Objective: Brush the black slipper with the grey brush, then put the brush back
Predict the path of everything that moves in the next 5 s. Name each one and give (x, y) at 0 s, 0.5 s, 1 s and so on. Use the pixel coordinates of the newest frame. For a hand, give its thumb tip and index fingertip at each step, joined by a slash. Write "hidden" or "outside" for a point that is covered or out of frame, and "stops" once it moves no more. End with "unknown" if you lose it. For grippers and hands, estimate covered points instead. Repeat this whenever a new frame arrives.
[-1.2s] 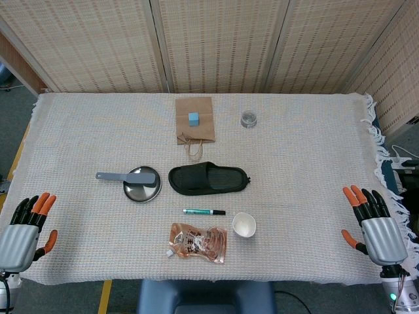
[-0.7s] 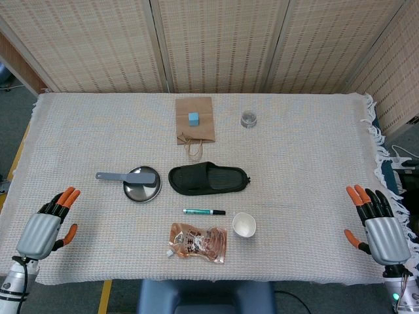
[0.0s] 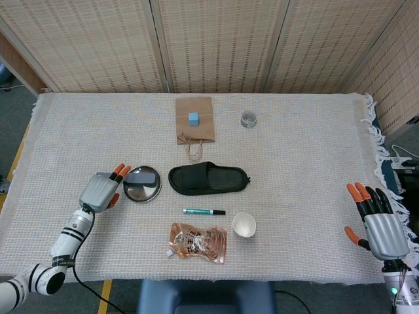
grey brush: (127, 177) (127, 177) (127, 177) (127, 177) (128, 178) (130, 176) (137, 172) (147, 170) (157, 171) (166, 171) (172, 170)
left robot hand: (118, 194)/(130, 167) (122, 189)/(133, 164) (132, 189)/(143, 165) (133, 187)/(140, 170) (135, 186)/(142, 172) (137, 184)/(144, 170) (144, 180)/(151, 165) (154, 178)/(161, 162) (163, 179)/(170, 164) (172, 179)/(179, 164) (178, 178)/(186, 163)
right robot hand: (346, 227)/(348, 184) (346, 229)/(347, 186) (346, 231)/(347, 188) (345, 234)/(346, 191) (345, 234)/(345, 191) (335, 228)/(332, 187) (302, 203)/(290, 175) (265, 185)/(247, 169) (255, 188)/(237, 173) stops

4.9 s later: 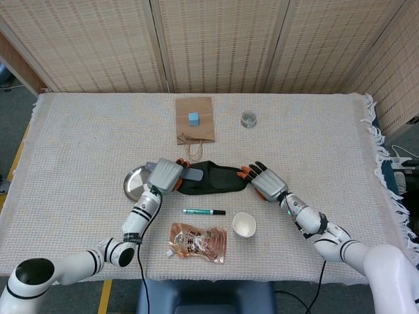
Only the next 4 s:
grey brush: (175, 171) (157, 167) (182, 176) (171, 169) (155, 169) (120, 171) (114, 179) (114, 184) (115, 187)
left robot hand: (181, 179)/(189, 164) (164, 175)/(171, 160) (188, 185)/(196, 170) (177, 178)/(185, 163) (162, 178)/(169, 161) (129, 180)/(135, 163) (123, 186)/(128, 170) (125, 191)/(134, 168) (120, 192)/(131, 161)
right robot hand: (254, 188)/(237, 173) (256, 188)/(238, 174) (258, 188)/(241, 173) (258, 188)/(241, 173) (259, 189)/(242, 174) (256, 189)/(239, 174) (258, 185)/(238, 165) (261, 182)/(240, 159) (271, 186)/(251, 156)

